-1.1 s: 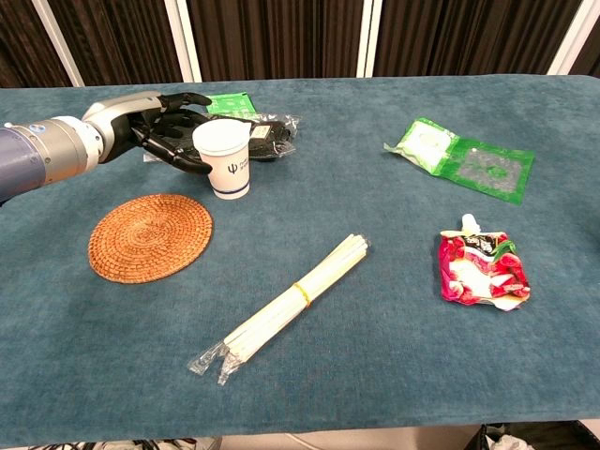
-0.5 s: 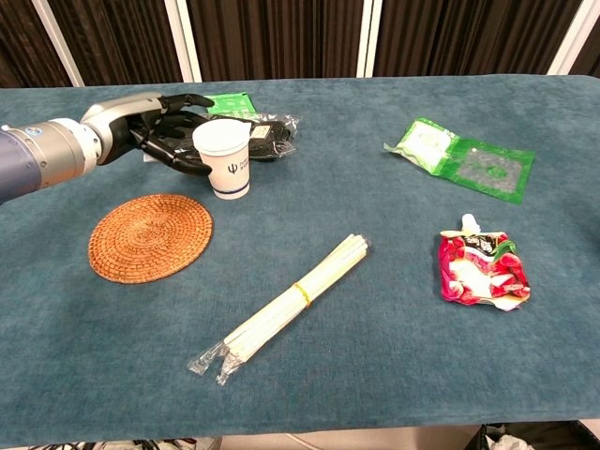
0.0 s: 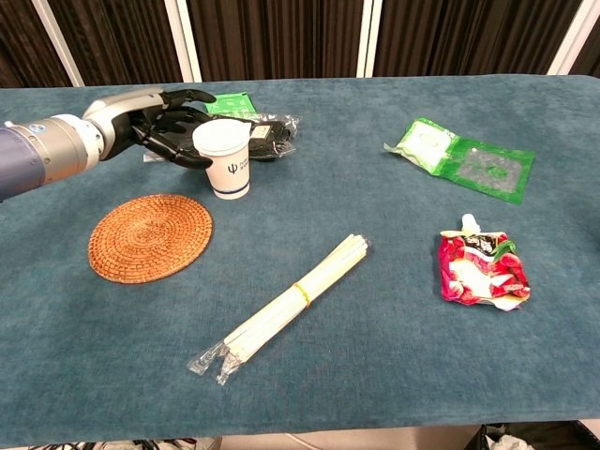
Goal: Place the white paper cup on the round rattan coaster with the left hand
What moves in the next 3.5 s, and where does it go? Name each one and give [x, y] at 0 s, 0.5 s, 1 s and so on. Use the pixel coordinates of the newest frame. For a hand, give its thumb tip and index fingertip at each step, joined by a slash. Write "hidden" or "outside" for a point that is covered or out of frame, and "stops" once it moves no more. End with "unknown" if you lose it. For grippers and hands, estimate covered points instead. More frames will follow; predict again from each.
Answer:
white paper cup: [225, 159] [227, 159] [227, 151] [193, 140] [131, 179] [139, 196] stops
left robot hand: [211, 162]/[215, 99] [219, 163]/[226, 115] [220, 155]/[224, 110] [182, 146]/[189, 94] [116, 188]/[132, 132] [119, 214]/[142, 149] [99, 239]/[138, 146] outside

